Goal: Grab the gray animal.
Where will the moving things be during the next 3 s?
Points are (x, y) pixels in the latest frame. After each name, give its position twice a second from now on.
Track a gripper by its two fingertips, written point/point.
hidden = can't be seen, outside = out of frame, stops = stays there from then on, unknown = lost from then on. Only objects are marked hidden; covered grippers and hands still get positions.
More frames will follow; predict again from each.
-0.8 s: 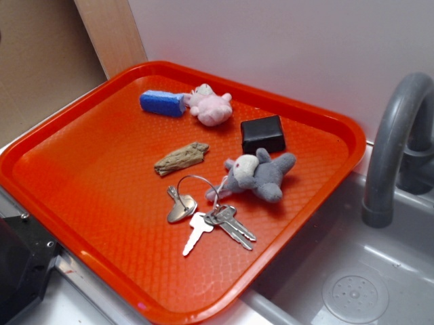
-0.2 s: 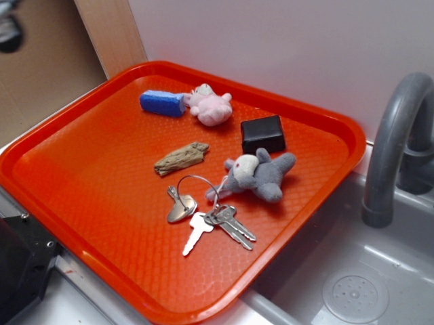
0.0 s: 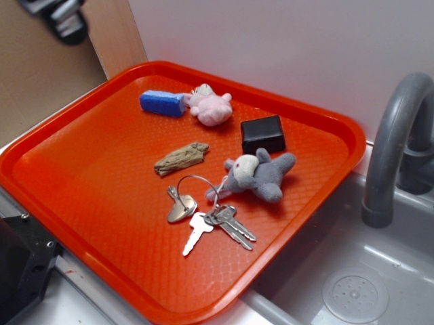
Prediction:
gray plush animal: (256, 176) (256, 176) (256, 176) (257, 177) (257, 184) (233, 165) (151, 56)
robot's right gripper: (48, 12)/(72, 29) (174, 8)/(180, 41) (254, 80)/(241, 120) (267, 150)/(254, 186) (265, 178)/(259, 204) (237, 161)/(234, 184) (178, 22)/(192, 37)

